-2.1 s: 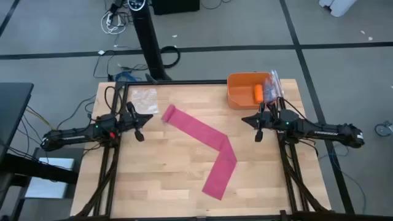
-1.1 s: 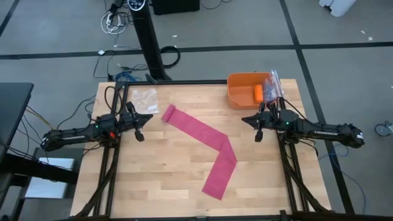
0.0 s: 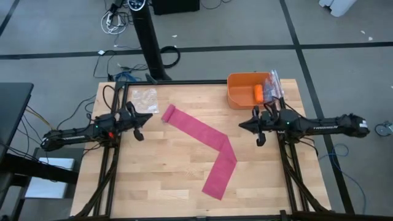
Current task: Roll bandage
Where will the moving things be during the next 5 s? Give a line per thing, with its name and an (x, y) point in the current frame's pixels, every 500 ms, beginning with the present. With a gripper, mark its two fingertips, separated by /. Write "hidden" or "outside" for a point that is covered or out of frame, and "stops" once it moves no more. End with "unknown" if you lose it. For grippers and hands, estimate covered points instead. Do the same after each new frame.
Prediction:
robot's right gripper: (238, 126)/(238, 125) (225, 156)/(225, 156) (214, 185)/(214, 182) (215, 195)/(215, 192) (217, 195)/(217, 193) (217, 195)/(217, 194) (218, 194)/(218, 192) (218, 199)/(218, 195) (218, 197)/(218, 197) (213, 194)/(213, 194) (229, 172)/(229, 171)

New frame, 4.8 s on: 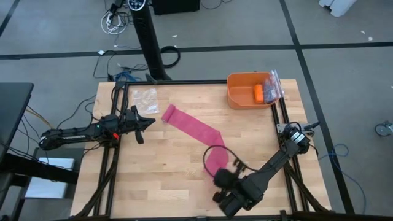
pink bandage: (204, 142) (208, 142) (213, 142) (217, 143) (219, 145) stops
robot's left gripper: (155, 121)/(155, 121) (155, 120)/(155, 120) (157, 121)/(157, 121) (158, 121)/(159, 122) (159, 122)/(159, 123) (160, 126)/(160, 127) (160, 125)/(161, 125) (163, 124)/(165, 123) (162, 123)/(165, 122) (165, 123)/(168, 122) (169, 119)/(172, 117)
robot's right gripper: (223, 175)/(223, 175) (239, 173)/(239, 173) (263, 177)/(263, 177) (273, 178)/(273, 178) (273, 188)/(278, 185) (248, 178)/(252, 174) (231, 159)/(233, 155) (215, 145)/(216, 142) (190, 106)/(190, 106) (197, 100)/(197, 100) (205, 100)/(205, 100)

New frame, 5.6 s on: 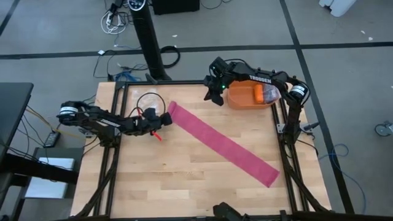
robot's left gripper: (166, 119)/(170, 118) (168, 119)/(172, 117) (166, 116)/(169, 114) (164, 112)/(168, 111) (164, 111)/(167, 109) (166, 110)/(170, 109) (166, 110)/(170, 109) (168, 110)/(168, 110) (170, 111)/(170, 111) (172, 113)/(172, 113) (171, 108)/(174, 109)

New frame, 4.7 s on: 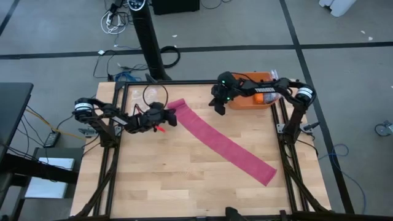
pink bandage: (219, 142) (219, 142) (219, 142) (219, 142) (220, 142) (220, 142) (220, 139) (214, 131) (210, 126) stops
robot's left gripper: (175, 109)/(177, 110) (170, 106)/(174, 108) (166, 111)/(170, 112) (169, 109)/(172, 109) (172, 106)/(176, 107) (175, 104)/(179, 105) (180, 100)/(181, 101) (175, 94)/(175, 94) (166, 87)/(166, 87) (168, 88)/(169, 89) (169, 89)/(169, 89)
robot's right gripper: (209, 105)/(209, 105) (208, 105)/(208, 105) (208, 105)/(208, 105) (208, 105)/(208, 105) (206, 103)/(206, 103) (207, 101)/(207, 101) (208, 100)/(208, 100) (219, 111)/(219, 110) (229, 140)/(229, 139) (249, 168)/(247, 165) (254, 170)/(252, 165)

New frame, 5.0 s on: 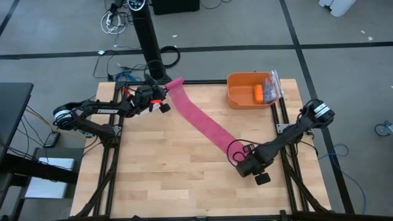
pink bandage: (208, 126) (207, 125) (207, 122) (210, 110) (214, 98) (222, 87) (224, 86) (226, 87) (223, 98) (218, 124) (216, 158)
robot's left gripper: (169, 89)/(169, 89) (168, 89)/(169, 90) (167, 89)/(167, 89) (172, 98)/(172, 99) (181, 114)/(181, 115) (192, 132)/(192, 132) (194, 148)/(194, 148) (195, 160)/(195, 160) (194, 167)/(194, 168) (188, 173)/(188, 173) (190, 162)/(190, 163)
robot's right gripper: (254, 170)/(252, 165) (253, 170)/(253, 169) (245, 165)/(245, 165) (233, 128)/(233, 128) (226, 79)/(226, 79) (242, 38)/(242, 38) (241, 18)/(241, 18) (245, 7)/(245, 7) (238, 24)/(238, 24) (227, 43)/(229, 39) (224, 66)/(229, 56)

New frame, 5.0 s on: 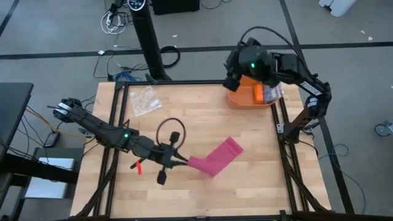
pink bandage: (216, 158) (205, 141) (191, 120) (187, 111) (190, 109) (191, 111) (191, 112) (194, 125) (199, 135) (206, 134) (210, 117)
robot's left gripper: (190, 162)/(190, 163) (175, 132)/(175, 133) (165, 107)/(165, 108) (167, 97)/(167, 98) (169, 89)/(169, 90) (169, 88)/(169, 89) (169, 86)/(169, 87) (170, 81)/(170, 82) (176, 97)/(176, 98) (182, 112)/(182, 113) (185, 127)/(185, 127)
robot's right gripper: (224, 66)/(229, 56) (226, 113)/(228, 103) (213, 136)/(217, 126) (208, 149)/(212, 140) (200, 151)/(205, 142) (196, 147)/(201, 140) (197, 152)/(198, 152) (205, 180)/(205, 180) (210, 186)/(210, 186) (221, 146)/(221, 146) (218, 95)/(218, 95)

